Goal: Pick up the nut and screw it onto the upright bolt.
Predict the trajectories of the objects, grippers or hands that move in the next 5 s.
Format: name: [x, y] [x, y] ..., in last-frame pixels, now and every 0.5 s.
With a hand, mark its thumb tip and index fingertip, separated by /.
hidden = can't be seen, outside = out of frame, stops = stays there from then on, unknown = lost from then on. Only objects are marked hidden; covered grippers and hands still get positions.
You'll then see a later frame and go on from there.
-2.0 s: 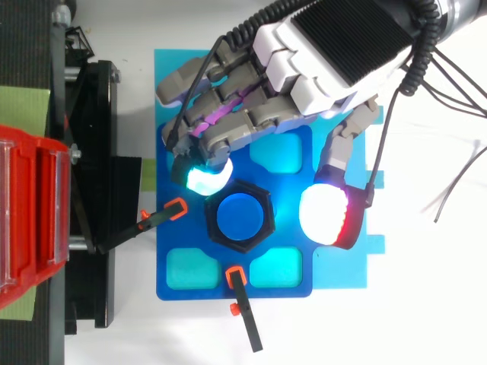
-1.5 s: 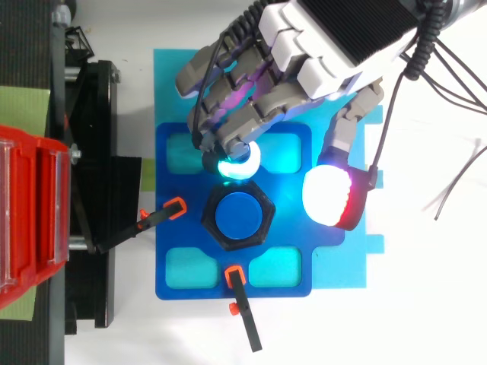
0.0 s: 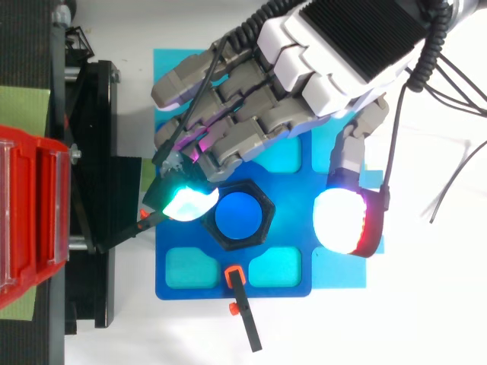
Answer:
five-fingered robot hand: [337, 229]/[190, 206] [326, 225]/[185, 201] [325, 220]/[191, 194] [324, 212]/[202, 183] [327, 199]/[223, 167] [331, 191]/[225, 160] [335, 205]/[195, 184] [332, 223]/[183, 206] [327, 231]/[184, 213] [323, 235]/[186, 215] [320, 228]/[190, 207]

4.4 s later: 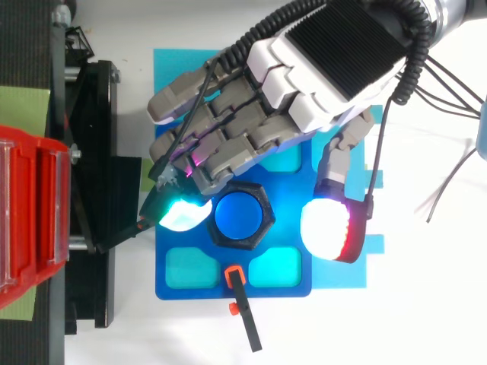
five-fingered robot hand: [323, 236]/[186, 217] [321, 230]/[189, 209] [318, 224]/[193, 201] [316, 217]/[196, 192] [319, 214]/[204, 185] [321, 210]/[211, 178] [323, 206]/[218, 172] [328, 203]/[214, 172] [338, 202]/[196, 179] outside outside

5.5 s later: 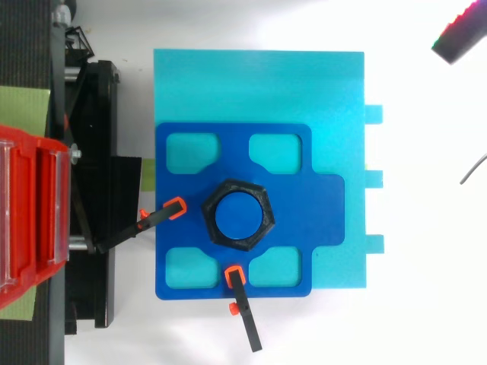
robot's hand: outside [444, 3] outside outside stops

